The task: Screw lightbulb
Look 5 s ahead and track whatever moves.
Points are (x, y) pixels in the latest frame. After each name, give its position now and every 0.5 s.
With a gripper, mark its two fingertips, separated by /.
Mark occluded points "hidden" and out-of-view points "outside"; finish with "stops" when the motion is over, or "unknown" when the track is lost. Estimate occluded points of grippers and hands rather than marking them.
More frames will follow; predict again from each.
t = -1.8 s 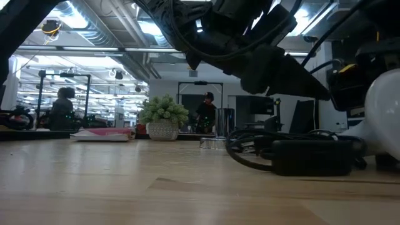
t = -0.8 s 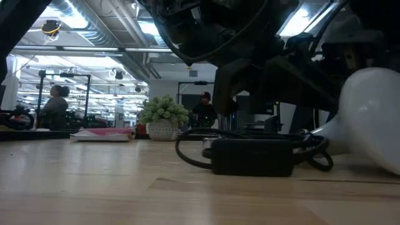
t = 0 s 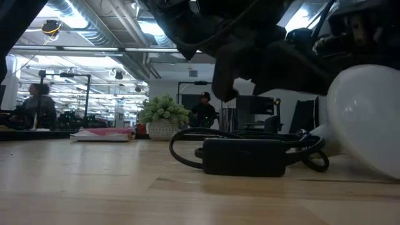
white light bulb: (361, 122) (361, 122) (361, 122) (359, 122) (359, 122) (361, 123) (361, 123) (359, 122) (349, 123) (336, 124) (305, 124)
black power cord with switch: (249, 152) (249, 152) (240, 152) (229, 152) (224, 152) (223, 152) (223, 152) (223, 152) (207, 152) (183, 152) (153, 151)
robot's left gripper: (347, 80)/(339, 87) (339, 93)/(329, 98) (328, 106)/(317, 111) (328, 104)/(318, 109) (328, 100)/(318, 104) (322, 108)/(313, 112) (322, 111)/(313, 115) (322, 110)/(314, 114) (327, 104)/(319, 109) (325, 104)/(316, 110) (299, 112)/(295, 115)
robot's right gripper: (339, 98)/(340, 101) (364, 122)/(366, 124) (334, 142)/(335, 144) (293, 124)/(294, 126) (296, 105)/(297, 107) (307, 36)/(307, 38) outside outside outside outside (370, 113)/(369, 115)

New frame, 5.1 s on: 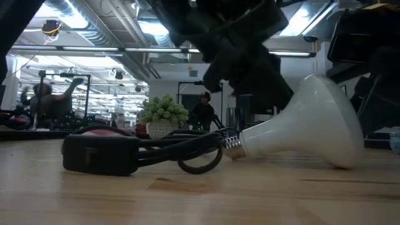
white light bulb: (301, 124) (301, 123) (301, 123) (301, 122) (302, 122) (302, 122) (307, 122) (315, 122) (315, 121) (316, 113) (308, 82)
robot's left gripper: (296, 105)/(292, 108) (263, 90)/(262, 88) (274, 82)/(275, 80) (272, 84)/(273, 82) (251, 100)/(248, 95) (255, 92)/(244, 78) (260, 96)/(238, 78) (284, 105)/(260, 89) (290, 146)/(265, 129) (289, 135)/(277, 126) (291, 118)/(281, 107)
robot's right gripper: (367, 112)/(366, 114) (364, 111)/(362, 113) (365, 109)/(364, 111) (368, 109)/(366, 111) (368, 109)/(366, 111) (368, 109)/(366, 111) (320, 87)/(319, 90) (315, 87)/(314, 90) (303, 70)/(302, 73) (302, 32)/(302, 35) outside

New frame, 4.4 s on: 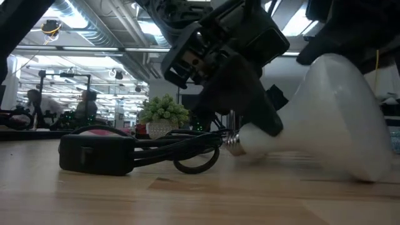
white light bulb: (317, 119) (310, 88) (302, 57) (291, 35) (269, 46) (261, 50) (258, 33) (249, 11) (248, 15) (245, 17) (218, 7)
robot's left gripper: (290, 136)/(276, 126) (290, 125)/(279, 115) (293, 63)/(287, 50) (278, 49)/(278, 37) (256, 59)/(258, 49) (253, 59)/(255, 49) (249, 41)/(251, 31) (239, 23)/(240, 10) (237, 28)/(239, 15) (236, 28)/(239, 15) (210, 11)/outside
robot's right gripper: (303, 41)/(302, 44) outside outside outside outside (308, 12)/(308, 13) (313, 7)/(313, 8) (321, 2)/(320, 3) (316, 14)/(316, 15) stops

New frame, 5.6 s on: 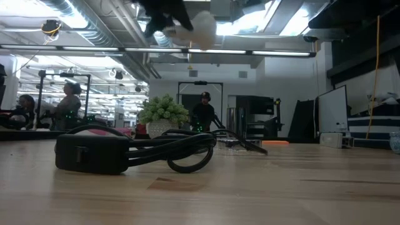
white light bulb: (194, 31) (196, 30) (197, 30) (209, 35) (226, 44) (231, 51) (231, 53) (231, 62) (232, 75) (233, 81) (233, 81)
robot's left gripper: (183, 37)/(189, 30) (199, 53)/(204, 44) (190, 42)/(193, 33) (202, 57)/(205, 48) (225, 59)/(229, 50) (232, 67)/(237, 58) (232, 68)/(237, 61) (233, 79)/(238, 72) (233, 88)/(239, 83) (233, 96)/(239, 91) (233, 98)/(239, 95)
robot's right gripper: (314, 13)/(314, 14) (314, 12)/(314, 13) (306, 10)/(306, 11) (279, 48)/(280, 49) (252, 51)/(253, 52) (247, 45)/(248, 46) (256, 57)/(256, 57) (256, 56)/(256, 57) (252, 54)/(252, 54) stops

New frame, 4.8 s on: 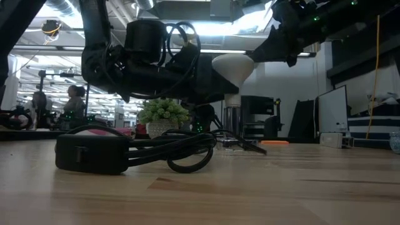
black power cord with switch: (144, 151) (144, 151) (144, 151) (144, 151) (144, 151) (144, 151) (144, 151) (144, 151) (144, 151) (160, 151) (202, 151)
robot's left gripper: (233, 97)/(239, 93) (233, 99)/(239, 96) (233, 99)/(238, 96) (232, 100)/(238, 97) (232, 100)/(238, 97) (232, 100)/(238, 97) (232, 100)/(238, 98) (232, 102)/(238, 100) stops
robot's right gripper: (250, 51)/(250, 52) (252, 50)/(252, 50) (252, 49)/(253, 50) (262, 25)/(262, 26) (279, 37)/(279, 39) (275, 65)/(275, 66) (278, 56)/(277, 58) (262, 89)/(262, 90) (257, 118)/(257, 119) (256, 138)/(257, 139) (260, 140)/(261, 141)

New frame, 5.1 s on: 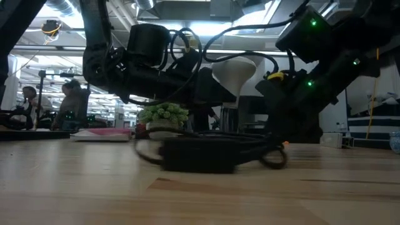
black power cord with switch: (211, 151) (242, 151) (274, 151) (299, 151) (319, 152) stops
robot's right gripper: (260, 140)/(261, 140) (265, 140)/(266, 141) (267, 140)/(268, 140) (267, 136)/(268, 136) (261, 98)/(262, 99) (251, 24)/(252, 25) (234, 41)/(235, 42) (226, 44)/(226, 45) stops

